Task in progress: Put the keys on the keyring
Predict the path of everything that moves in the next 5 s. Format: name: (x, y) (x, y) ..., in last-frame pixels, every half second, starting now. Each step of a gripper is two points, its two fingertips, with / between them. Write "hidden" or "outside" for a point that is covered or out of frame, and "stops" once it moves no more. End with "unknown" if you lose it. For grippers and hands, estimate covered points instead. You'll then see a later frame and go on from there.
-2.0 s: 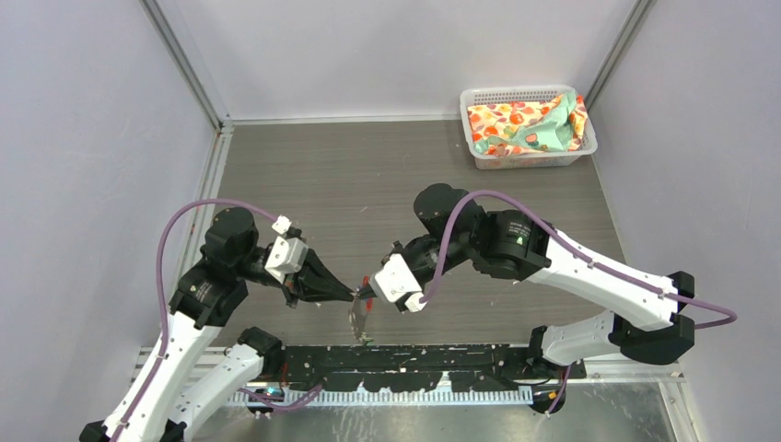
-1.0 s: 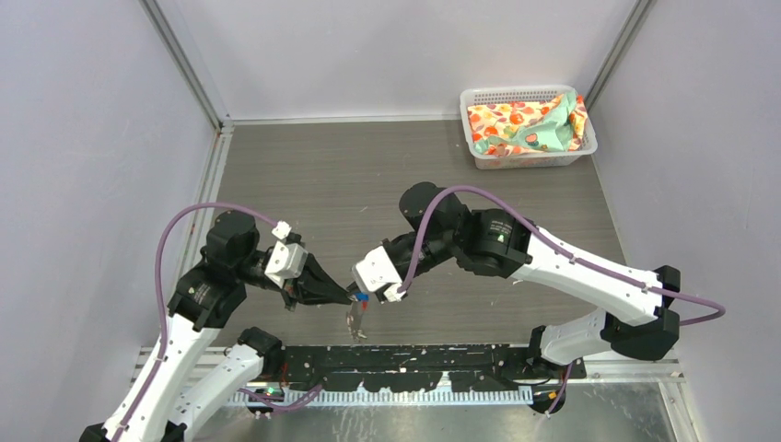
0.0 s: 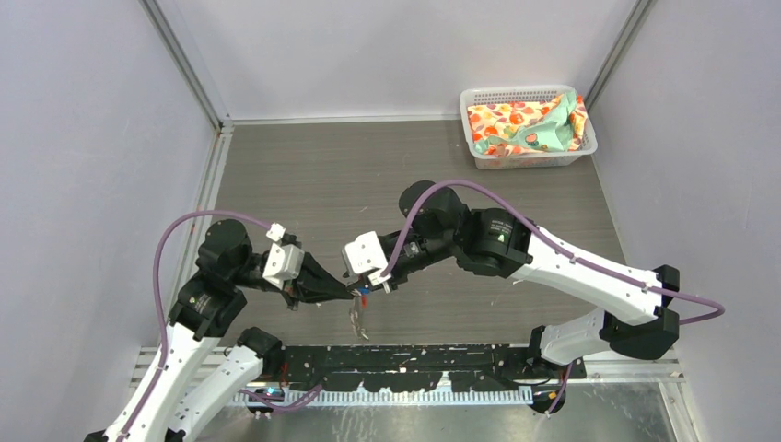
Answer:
metal keyring with red handle: (358, 311) (358, 307) (359, 300) (360, 293) (364, 291) (370, 299) (377, 307) (374, 310) (365, 309) stops
key with green tag: (364, 335) (361, 328) (364, 321) (367, 314) (371, 312) (378, 320) (385, 327) (382, 329) (373, 327) (369, 328) (367, 332)
robot's left gripper: (354, 292)/(354, 293) (354, 287)/(354, 289) (355, 266)/(355, 267) (355, 266)/(355, 267) (355, 267)/(355, 268) (355, 267)/(355, 269) (343, 264)/(344, 293) (357, 265)/(354, 287) (354, 285)/(352, 294) (350, 284)/(350, 285) (344, 265)/(346, 288)
robot's right gripper: (347, 288)/(344, 279) (354, 277)/(349, 260) (365, 277)/(361, 255) (354, 274)/(352, 260) (352, 268)/(352, 266) (353, 265)/(353, 265) (367, 273)/(367, 273) (361, 292)/(361, 292) (355, 293)/(355, 293) (352, 282)/(352, 282) (355, 271)/(355, 271)

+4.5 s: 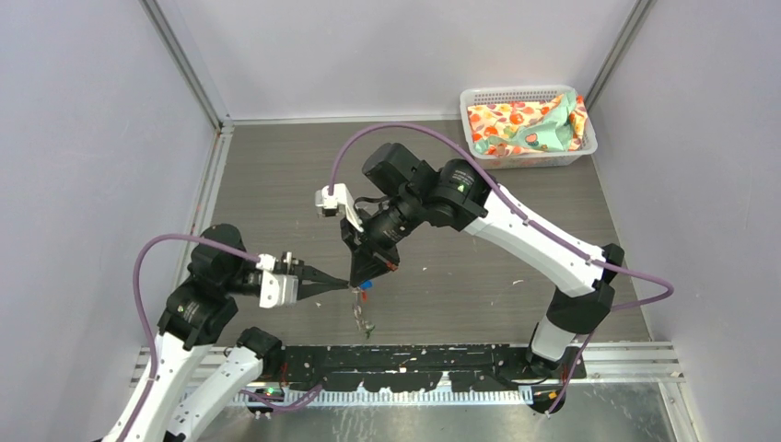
metal keyring with red handle: (360, 308) (361, 307) (359, 306) (356, 307) (354, 309) (358, 304) (363, 299) (360, 283) (355, 274) (355, 278) (355, 282)
key with blue tag: (366, 286) (368, 283) (365, 285) (359, 287) hidden hidden (349, 266) hidden hidden hidden (351, 269)
key with green tag: (369, 328) (367, 332) (365, 329) (360, 325) (355, 321) (365, 328) (374, 335) (358, 312) (349, 300) (356, 304) (363, 307)
robot's left gripper: (350, 284)/(349, 285) (344, 261)/(346, 290) (353, 270)/(352, 292) (353, 283)/(353, 289) (351, 282)/(351, 288) (347, 284)/(347, 297) (348, 271)/(348, 290) (353, 274)/(353, 281) (345, 263)/(346, 271) (347, 247)/(349, 264) (347, 258)/(348, 271)
robot's right gripper: (353, 281)/(353, 281) (355, 272)/(355, 272) (353, 285)/(353, 285) (349, 286)/(349, 286) (350, 283)/(350, 283) (355, 274)/(355, 274) (352, 274)/(352, 274) (348, 256)/(348, 256) (349, 251)/(349, 251) (350, 256)/(350, 256) (351, 258)/(351, 258)

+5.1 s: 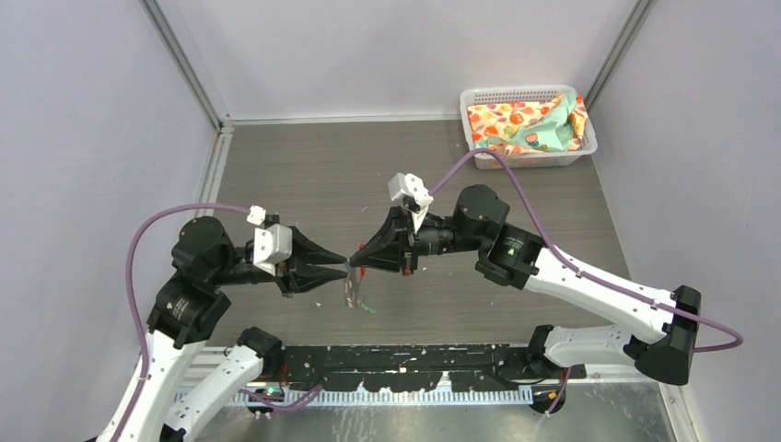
metal keyring with red handle: (355, 283) (357, 290) (360, 282) (365, 288) (364, 287) (367, 274) (367, 270) (367, 265) (365, 263) (364, 263) (372, 265)
key with blue tag: (351, 269) (353, 274) (356, 275) (359, 279) (360, 278) (364, 266) (358, 258) (352, 250) hidden hidden (360, 262)
key with green tag: (365, 308) (368, 322) (359, 313) (372, 317) (377, 316) (362, 304) (362, 299) (362, 294) (355, 285) (351, 289) (387, 309)
robot's left gripper: (347, 260)/(348, 272) (348, 264)/(349, 265) (354, 267)/(354, 268) (357, 271)/(357, 272) (357, 271)/(357, 272) (350, 254)/(351, 270) (345, 243)/(348, 260) (348, 250)/(349, 262) (359, 251)/(359, 255) (353, 246)/(353, 273) (338, 239)/(343, 256)
robot's right gripper: (351, 258)/(351, 258) (351, 261)/(351, 250) (370, 267)/(371, 250) (363, 273)/(362, 260) (359, 267)/(359, 267) (369, 251)/(369, 251) (356, 248)/(356, 248) (355, 241)/(355, 241) (358, 236)/(358, 236) (361, 233)/(361, 233) (364, 237)/(364, 237)

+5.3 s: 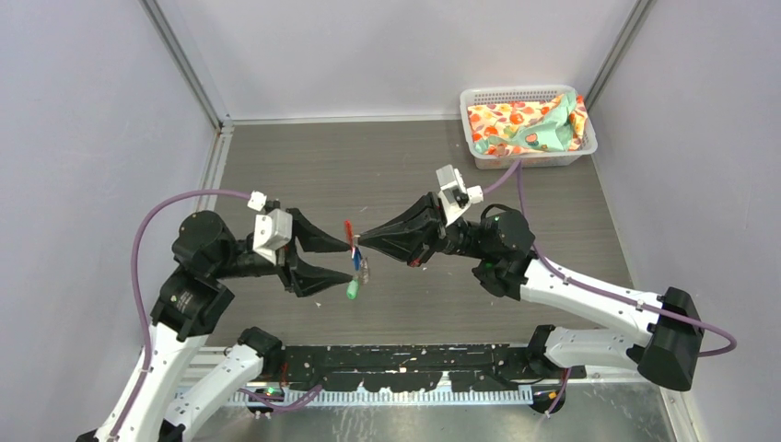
key with green tag: (353, 288) (357, 282) (362, 280) (360, 282) (356, 286) (371, 285) (375, 283) (371, 287) (360, 300) (350, 313) (356, 302)
robot's left gripper: (351, 248)/(352, 275) (352, 255)/(353, 259) (351, 260)/(350, 284) (350, 255)/(351, 271) (352, 264)/(352, 274) (349, 256)/(350, 275) (355, 248)/(356, 274) (355, 250)/(356, 260) (355, 253)/(355, 255) (354, 250)/(355, 259) (334, 230)/(353, 267)

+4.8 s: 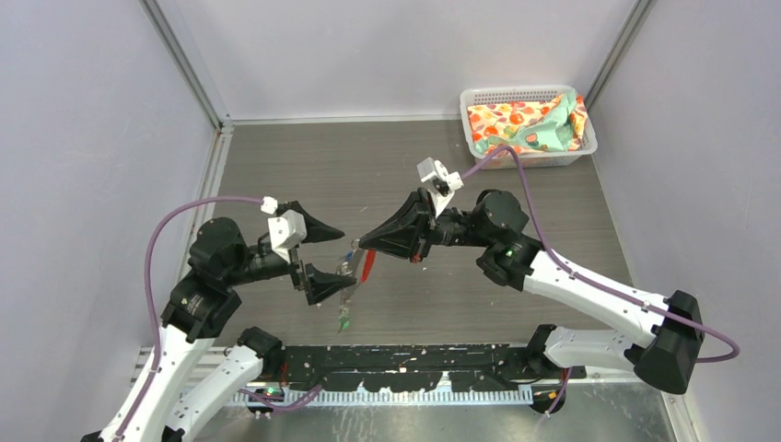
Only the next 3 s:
metal keyring with red handle: (354, 271) (367, 256) (366, 255) (373, 247) stops
key with blue tag: (349, 256) hidden (371, 238) (381, 225) (384, 217) stops
key with green tag: (343, 322) (367, 288) (362, 289) (356, 280) stops
robot's left gripper: (344, 234)/(356, 277) (296, 225)/(330, 244) (263, 230)/(298, 242) (267, 226)/(302, 238) (271, 233)/(301, 236) (276, 225)/(307, 228) (278, 208)/(310, 211)
robot's right gripper: (360, 239)/(360, 239) (364, 231)/(364, 231) (379, 222)/(381, 221) (406, 230)/(432, 220) (526, 204)/(560, 217) (523, 211)/(555, 223) (521, 209)/(552, 221)

